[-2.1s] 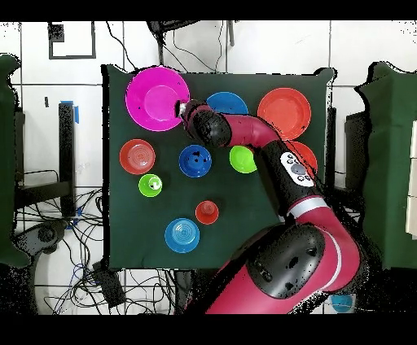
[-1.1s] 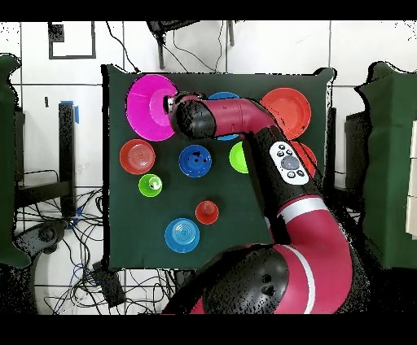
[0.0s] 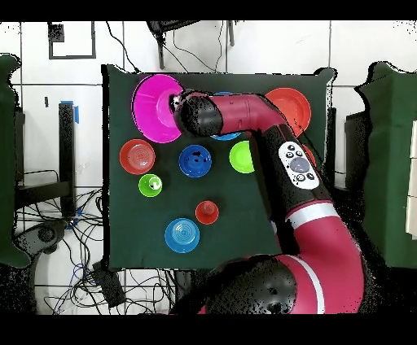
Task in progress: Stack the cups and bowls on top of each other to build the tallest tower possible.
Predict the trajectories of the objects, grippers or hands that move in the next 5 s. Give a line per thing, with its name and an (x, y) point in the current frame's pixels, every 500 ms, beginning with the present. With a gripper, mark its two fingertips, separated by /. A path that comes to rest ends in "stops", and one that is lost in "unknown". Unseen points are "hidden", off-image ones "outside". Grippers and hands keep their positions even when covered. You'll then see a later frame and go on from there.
large magenta bowl: (161, 109) (181, 114) (190, 113) (194, 113) (205, 114) (217, 115) (215, 118) (205, 122) (201, 113) (195, 118) (192, 123)
medium blue bowl: (225, 116) (225, 116) hidden hidden hidden hidden hidden (223, 116) (218, 118) (213, 117) (210, 116)
gripper: (187, 95)/(187, 95) (209, 102)/(209, 102) (220, 99)/(220, 99) (223, 101)/(223, 101) (236, 102)/(236, 102) (250, 106)/(250, 106) (244, 107)/(244, 107) (234, 111)/(234, 111) (228, 117)/(228, 117) (223, 116)/(223, 116) (220, 114)/(220, 114)

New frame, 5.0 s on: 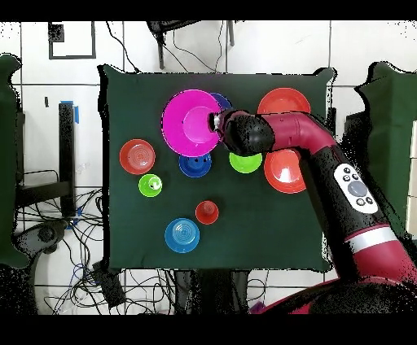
large magenta bowl: (192, 123) (192, 123) (195, 121) (200, 117) (203, 116) (203, 116) (207, 117) (217, 119) (221, 122) (220, 118) (220, 118)
medium blue bowl: (210, 116) (211, 116) (214, 116) (220, 118) (222, 120) (222, 120) (222, 120) hidden hidden hidden hidden
gripper: (220, 114)/(220, 114) (220, 114)/(220, 114) (225, 113)/(225, 113) (232, 115)/(232, 115) (232, 114)/(232, 114) (231, 114)/(231, 114) (239, 113)/(239, 113) (250, 114)/(250, 114) (247, 114)/(250, 114) (241, 113)/(253, 113) (241, 113)/(253, 113)

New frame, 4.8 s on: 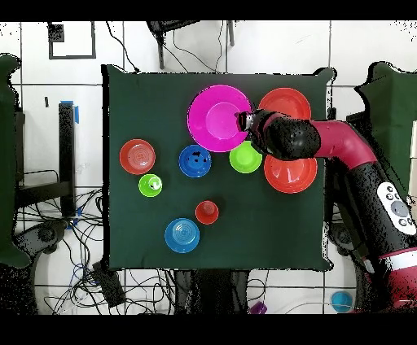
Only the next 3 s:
large magenta bowl: (220, 118) (220, 118) (207, 119) (193, 122) (190, 118) (189, 120) (188, 122)
gripper: (241, 113)/(253, 113) (240, 113)/(253, 113) (227, 113)/(240, 111) (190, 119)/(203, 115) (179, 120)/(193, 115) (190, 122)/(204, 118) (190, 125)/(203, 121)

